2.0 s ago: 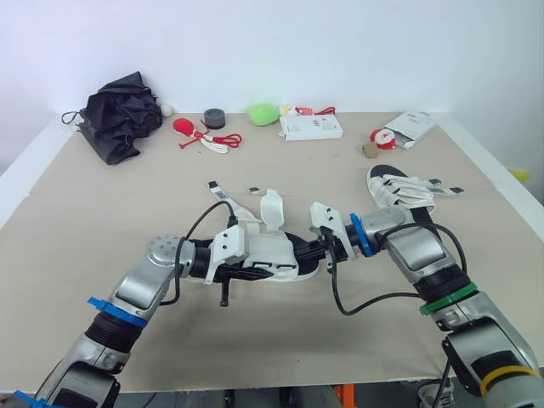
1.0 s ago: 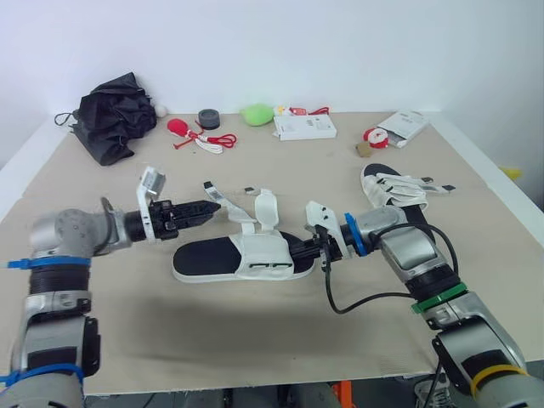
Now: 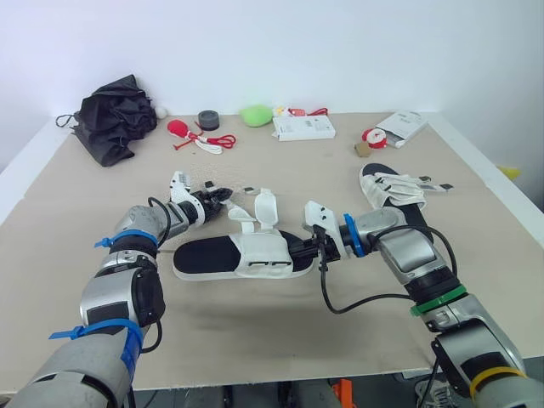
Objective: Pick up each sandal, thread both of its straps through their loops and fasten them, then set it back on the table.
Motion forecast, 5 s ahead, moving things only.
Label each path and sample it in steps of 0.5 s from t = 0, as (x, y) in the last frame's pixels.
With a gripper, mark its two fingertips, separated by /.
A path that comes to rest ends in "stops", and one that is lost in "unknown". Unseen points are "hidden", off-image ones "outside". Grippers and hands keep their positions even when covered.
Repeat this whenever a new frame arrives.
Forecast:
left gripper: (233, 191)/(225, 205) (235, 184)/(232, 189) (246, 191)/(240, 205) (246, 248)/(236, 281) (257, 271)/(259, 298) (257, 280)/(267, 301) (265, 280)/(273, 294) (275, 278)/(280, 284) (267, 276)/(270, 278) (246, 274)/(249, 276) (240, 262)/(243, 263)

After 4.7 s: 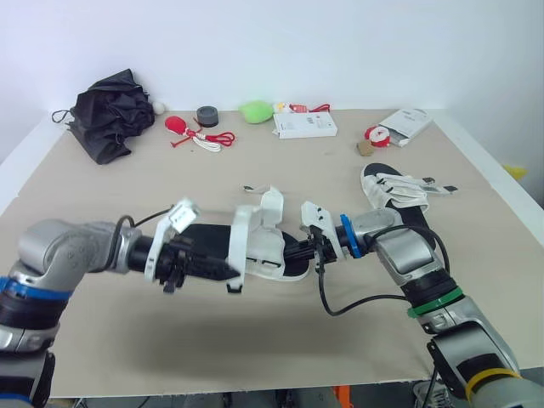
left gripper: (237, 273)/(241, 275) (242, 255)/(245, 255) (247, 237)/(250, 236) (241, 256)/(243, 257) (249, 251)/(252, 250) (249, 248)/(252, 248) (248, 246)/(252, 245) (248, 241)/(252, 240) (247, 252)/(250, 251) (245, 269)/(247, 269) (245, 259)/(247, 263)

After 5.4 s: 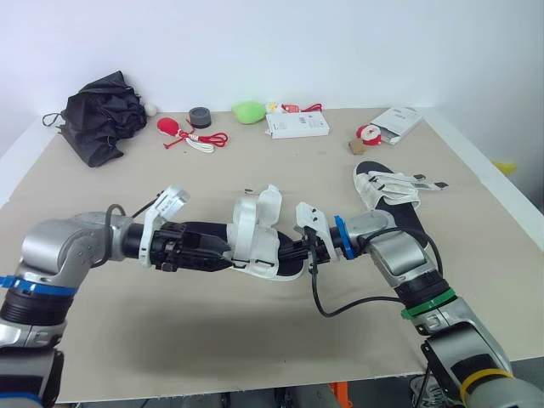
left gripper: (231, 249)/(233, 264) (230, 264)/(234, 288) (233, 269)/(241, 288) (242, 286)/(245, 289) (243, 307)/(246, 310) (248, 277)/(253, 274) (253, 248)/(260, 238) (256, 221)/(263, 206) (253, 209)/(262, 191) (256, 202)/(268, 183) (262, 197)/(276, 178)

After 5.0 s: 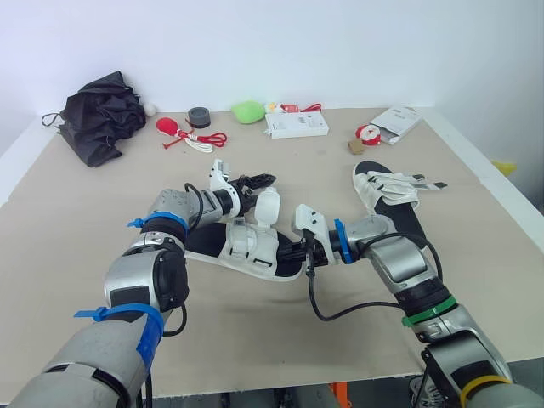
white sandal with black insole: (235, 247) (236, 247) (238, 245) (237, 246) (236, 247) (236, 248) (236, 248) (233, 252) (230, 257) stops
left gripper: (262, 197)/(276, 178) (265, 188)/(271, 182) (271, 182)/(275, 177) (266, 212)/(269, 208) (260, 241)/(263, 239) (248, 276)/(254, 243) (216, 264)/(220, 259) (206, 265)/(216, 278) (203, 271)/(219, 298) (214, 292)/(215, 319) (237, 304)/(237, 328)

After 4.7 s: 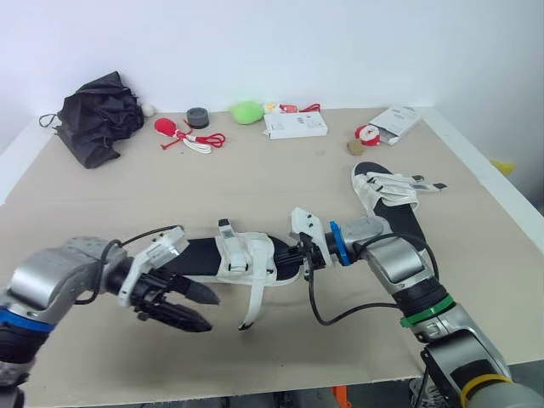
left gripper: (219, 302)/(212, 328) (248, 305)/(253, 328) (259, 315)/(265, 320) (260, 288)/(265, 291) (260, 261)/(264, 262) (261, 240)/(264, 239) (265, 246)/(269, 246) (269, 252)/(272, 252) (271, 252)/(275, 252) (274, 250)/(277, 250) (276, 249)/(279, 249)

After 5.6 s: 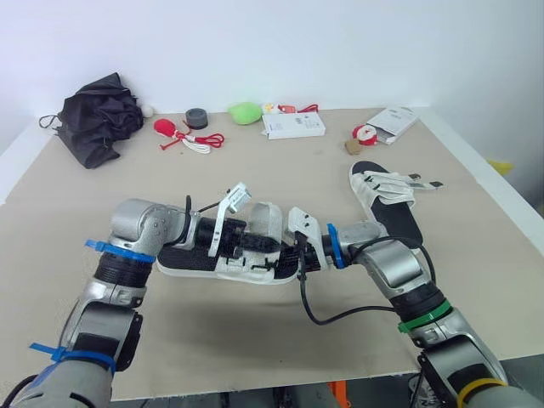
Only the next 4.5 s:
left gripper: (278, 247)/(281, 247) (275, 249)/(278, 249) (272, 251)/(275, 250) (269, 252)/(272, 252) (269, 261)/(272, 263) (271, 265)/(274, 266) (274, 259)/(277, 260) (273, 255)/(277, 255) (272, 259)/(275, 261) (270, 253)/(273, 271)

